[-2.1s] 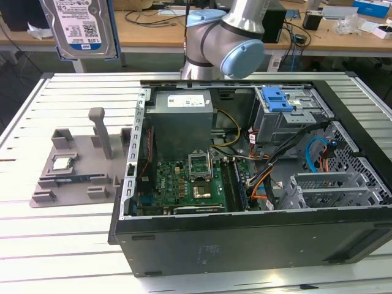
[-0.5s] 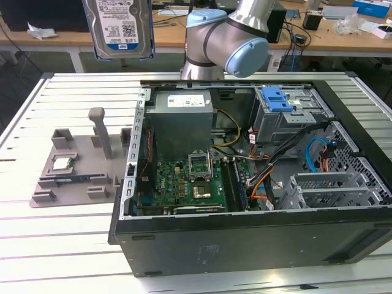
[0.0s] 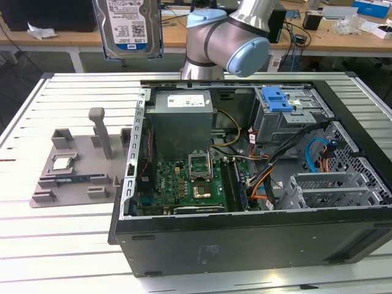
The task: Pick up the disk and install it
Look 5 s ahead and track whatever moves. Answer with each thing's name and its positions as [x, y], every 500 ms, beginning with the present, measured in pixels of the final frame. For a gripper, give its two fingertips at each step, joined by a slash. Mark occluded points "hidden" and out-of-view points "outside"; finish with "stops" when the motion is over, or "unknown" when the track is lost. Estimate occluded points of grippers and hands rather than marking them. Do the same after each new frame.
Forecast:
hard disk in blue caddy: [127, 12] [136, 12] [145, 12] [153, 12] [161, 12] [169, 12] [177, 12] [186, 12] [193, 12] [199, 12] [206, 12]

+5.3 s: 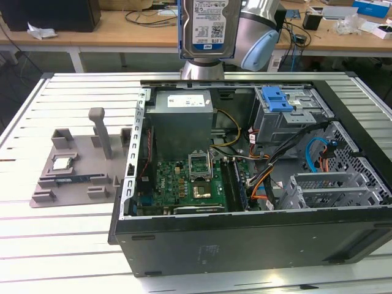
hard disk in blue caddy: [209, 12] [212, 15] [214, 19] [215, 20] [215, 21] [216, 22] [216, 23] [217, 24] [217, 25] [219, 29] [220, 31]
robot gripper: outside outside [202, 3]/[201, 0] [202, 4]/[202, 0] [203, 6]/[202, 0] [203, 7]/[202, 1] [204, 8]/[203, 1] [204, 8]/[203, 2] [205, 9]/[203, 3] [205, 12]/[204, 6] [206, 15]/[205, 8]

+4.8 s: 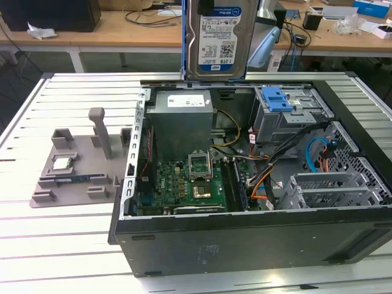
hard disk in blue caddy: [220, 31] [221, 32] [221, 34] [222, 36] [222, 37] [223, 38] [224, 40] [224, 41] [225, 43] [225, 45] [226, 46]
robot gripper: [206, 14]/[205, 7] [206, 16]/[205, 9] [207, 17]/[206, 10] [207, 19]/[206, 12] [208, 21]/[206, 13] [208, 22]/[207, 15] [208, 24]/[207, 16] [209, 25]/[208, 17] [209, 26]/[208, 18] [210, 28]/[208, 20] [210, 30]/[209, 21]

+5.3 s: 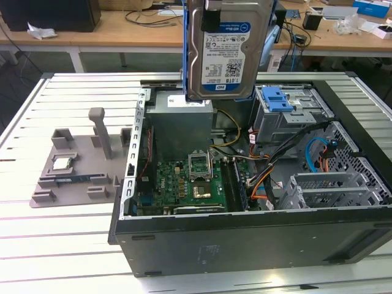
hard disk in blue caddy: [227, 47] [227, 48] [228, 50] [229, 52] [229, 53] [230, 55] [231, 57] [231, 58] [232, 60] [233, 62] [233, 63]
robot gripper: [211, 31]/[209, 22] [211, 32]/[209, 23] [211, 34]/[209, 25] [212, 36]/[210, 27] [213, 38]/[211, 28] [213, 39]/[211, 30] [213, 41]/[212, 31] [214, 43]/[212, 33] [214, 45]/[212, 35] [215, 47]/[213, 36] [215, 48]/[213, 38]

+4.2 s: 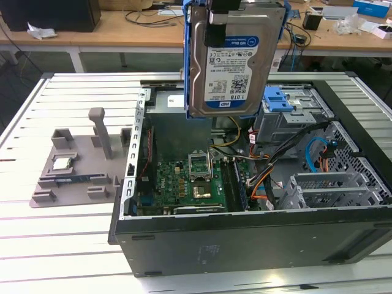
hard disk in blue caddy: [232, 61] [233, 62] [234, 64] [234, 65] [235, 66] [236, 67] [236, 69] [240, 73] [247, 75] [262, 75] [272, 75]
robot gripper: [214, 46]/[213, 36] [215, 47]/[213, 37] [215, 49]/[214, 39] [216, 51]/[214, 40] [217, 52]/[215, 41] [217, 54]/[215, 43] [218, 55]/[216, 44] [222, 60]/[219, 49] [229, 63]/[225, 51] [246, 63]/[241, 52] [257, 64]/[251, 52]

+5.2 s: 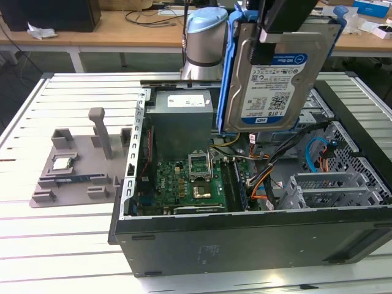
hard disk in blue caddy: [276, 75] [285, 75] [293, 75] [304, 75] [317, 75] [325, 75] [332, 75] [339, 75] [345, 76] [350, 77] [354, 78]
robot gripper: [261, 64]/[255, 52] [271, 64]/[265, 52] [281, 64]/[274, 53] [293, 64]/[286, 53] [308, 64]/[300, 53] [317, 65]/[308, 53] [325, 65]/[316, 53] [333, 65]/[323, 53] [340, 65]/[329, 53] [345, 66]/[334, 54] [349, 67]/[337, 56]

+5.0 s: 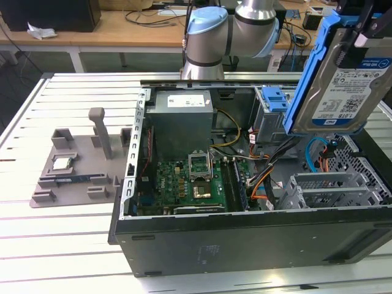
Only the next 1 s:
hard disk in blue caddy: [354, 78] [362, 82] [370, 87]
robot gripper: [349, 67]/[337, 56] [357, 71]/[346, 60] [366, 76]/[354, 63]

